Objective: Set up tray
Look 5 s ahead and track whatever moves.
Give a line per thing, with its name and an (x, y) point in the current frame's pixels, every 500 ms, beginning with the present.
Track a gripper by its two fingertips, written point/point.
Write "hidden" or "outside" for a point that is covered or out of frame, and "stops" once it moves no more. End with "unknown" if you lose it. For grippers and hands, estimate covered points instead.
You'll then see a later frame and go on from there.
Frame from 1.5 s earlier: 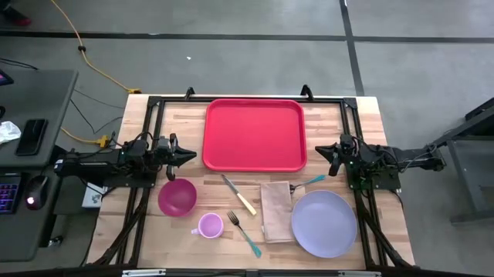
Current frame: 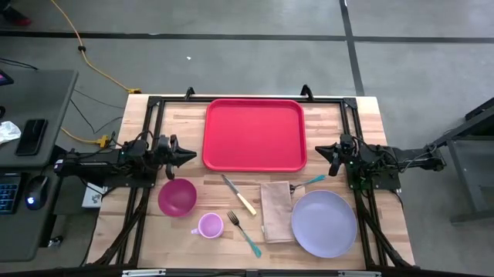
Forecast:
robot's left gripper: (196, 154)/(196, 156) (196, 155)/(196, 156) (196, 159)/(196, 161) (196, 159)/(196, 161) (195, 155)/(194, 156) (186, 150)/(184, 151) (202, 166)/(202, 167) (201, 185)/(202, 187) (202, 190)/(203, 192) (204, 192)/(205, 194) (204, 204)/(205, 206)

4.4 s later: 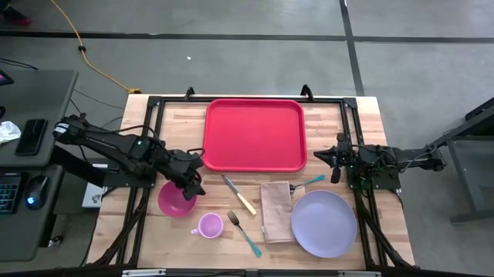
robot's left gripper: (204, 192)/(205, 194) (205, 199)/(206, 201) (200, 210)/(201, 212) (205, 213)/(207, 215) (209, 209)/(210, 211) (214, 207)/(214, 207) (207, 209)/(208, 210) (207, 206)/(210, 209) (203, 209)/(209, 217) stops

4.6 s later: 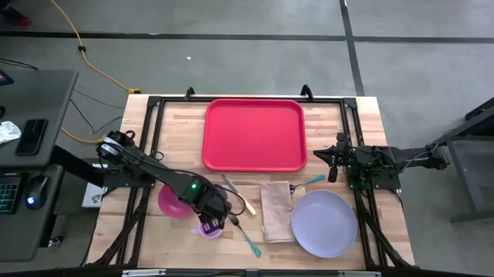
lilac mug: (209, 225) (209, 225) (209, 225) (209, 225) (211, 226) (211, 225) (209, 221) (227, 180) (228, 135) (217, 108) (214, 101)
robot's left gripper: (207, 208)/(210, 216) (208, 210)/(210, 217) (207, 211)/(209, 218) (210, 211)/(212, 217) (213, 214)/(213, 214) (210, 216)/(210, 216) (207, 205)/(207, 205) (221, 164)/(221, 164) (220, 122)/(220, 122) (207, 97)/(207, 97) (204, 92)/(204, 92)

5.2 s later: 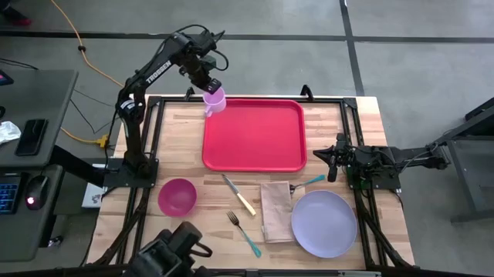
robot's left gripper: (206, 91)/(206, 91) (208, 89)/(208, 89) (208, 88)/(208, 88) (209, 89)/(209, 89) (212, 93)/(212, 93) (214, 91)/(214, 91) (214, 94)/(214, 94) (214, 97)/(214, 97) stops

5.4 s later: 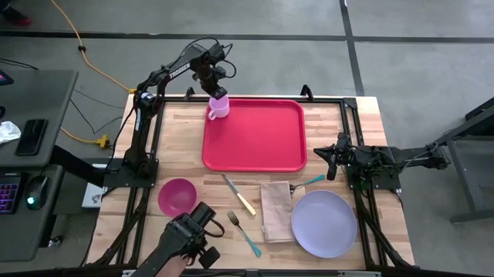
robot's left gripper: (214, 97)/(214, 97) (213, 98)/(214, 98) (214, 99)/(214, 99) (213, 98)/(214, 99) (213, 98)/(214, 99) (210, 95)/(215, 100) (203, 85)/(209, 90) (194, 88)/(200, 92) (200, 106)/(205, 112) (205, 123)/(209, 130) (204, 117)/(207, 126)

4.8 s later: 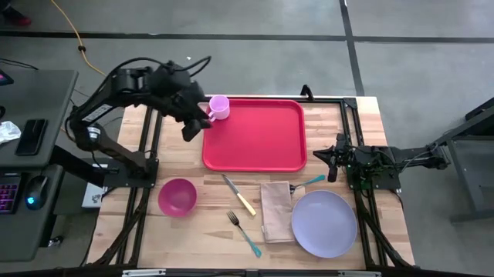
robot's left gripper: (208, 117)/(210, 125) (204, 126)/(206, 134) (202, 136)/(203, 144) (208, 145)/(207, 153) (210, 149)/(210, 156) (212, 152)/(211, 160) (211, 154)/(211, 161) stops
robot's right gripper: (313, 154)/(313, 154) (313, 154)/(313, 154) (312, 156)/(312, 156) (312, 153)/(312, 153) (314, 150)/(314, 150) (311, 160)/(311, 160) (319, 176)/(319, 176) (331, 184)/(331, 184) (335, 191)/(336, 188) (331, 195)/(333, 191) (334, 197)/(336, 193)

